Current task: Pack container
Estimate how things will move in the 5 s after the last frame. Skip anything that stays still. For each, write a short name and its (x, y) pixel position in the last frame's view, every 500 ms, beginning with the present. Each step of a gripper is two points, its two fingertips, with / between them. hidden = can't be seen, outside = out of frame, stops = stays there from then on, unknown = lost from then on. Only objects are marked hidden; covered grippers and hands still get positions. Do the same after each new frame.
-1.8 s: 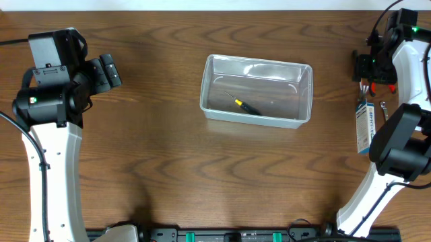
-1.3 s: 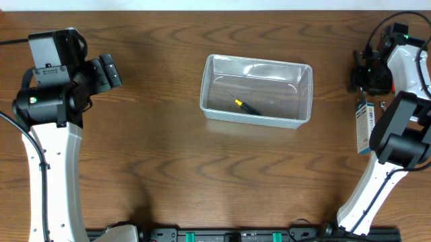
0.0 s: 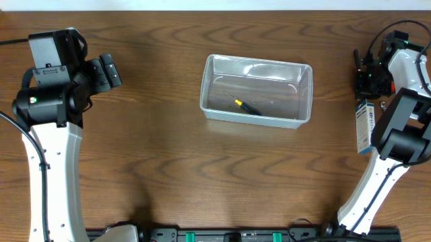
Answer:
small black-handled hammer: (360, 77) (366, 61) (354, 20) (298, 26) (257, 36) (251, 60) (248, 80) (246, 86) (244, 91) (244, 92) (243, 96)
robot's right gripper: (358, 97)/(360, 98) (363, 76)/(366, 76) (346, 40)/(349, 40) (300, 49)/(303, 47) (273, 60)/(275, 58) (271, 85)/(273, 84) (268, 101)/(269, 99) (266, 105)/(268, 104) (262, 115)/(273, 106) (264, 108)/(276, 98) (265, 92)/(278, 81)

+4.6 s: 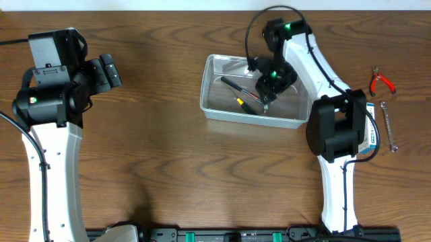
robot's right gripper: (264, 102)/(276, 92) (265, 92)/(279, 81) (267, 91)/(281, 81) (327, 55)/(355, 52) (369, 63)/(399, 65) (379, 51)/(420, 56) (388, 44)/outside (401, 13)/outside (395, 44)/outside (375, 61)/(410, 69) (364, 75)/(394, 81)

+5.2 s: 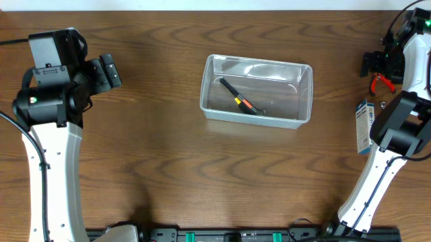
red-handled pliers: (380, 82) (380, 82) (378, 81) hidden hidden hidden hidden (252, 65) (253, 89) (252, 93) (251, 95)
black and yellow screwdriver: (242, 105) (242, 105) (242, 105) (242, 105) (242, 105) (242, 105) (242, 105) (242, 104) (241, 104) (230, 109) (230, 109)
robot's right gripper: (362, 76)/(392, 82) (355, 84)/(384, 91) (369, 89)/(369, 89) (369, 88)/(370, 88) (388, 44)/(389, 44) (314, 36)/(315, 36) (260, 58)/(260, 57) (252, 80)/(252, 80) (250, 101)/(251, 100) (247, 107)/(256, 101) (244, 95)/(262, 83)

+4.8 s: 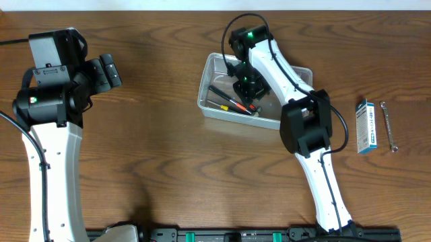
blue and white box: (366, 127) (366, 127) (366, 127) (366, 127) (366, 127) (366, 127) (366, 127) (366, 127) (365, 127) (365, 127) (368, 83)
robot's right gripper: (246, 106)/(257, 99) (267, 77)/(297, 63) (333, 72)/(368, 73) (372, 65)/(416, 69) (360, 107)/(396, 115) (352, 118)/(385, 123) (355, 118)/(385, 123) (354, 124)/(377, 128) (362, 126)/(369, 127) (364, 127)/(367, 127) (373, 80)/(377, 81)

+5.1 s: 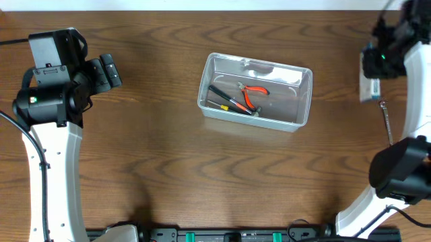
blue and white box: (369, 73) (303, 50) (265, 60) (254, 83) (251, 90) (246, 94) (244, 96) (247, 99) (252, 96) (255, 97) (257, 98)
robot's right gripper: (366, 70)/(370, 70) (295, 48)/(299, 46) (259, 61)/(262, 58) (252, 85)/(255, 83) (250, 91)/(253, 89) (245, 94)/(247, 92) (244, 98)/(246, 96) (246, 102)/(248, 100) (245, 109)/(266, 91) (260, 102)/(284, 86) (313, 84)/(346, 79)

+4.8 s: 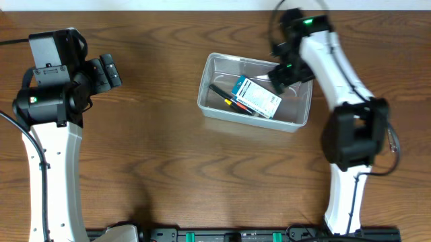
small silver wrench: (389, 126) (389, 126) (389, 126) (389, 126) (389, 126) (389, 126) (388, 126) (377, 100) (346, 79) (301, 70) (262, 63)
robot's right gripper: (280, 91)/(308, 80) (345, 87)/(380, 88) (370, 116)/(404, 122) (375, 125)/(407, 130) (375, 117)/(398, 118) (382, 117)/(391, 118) (386, 118)/(387, 118) (375, 97)/(375, 97) (350, 49)/(351, 49) (283, 43)/(284, 43) (251, 62)/(252, 61)

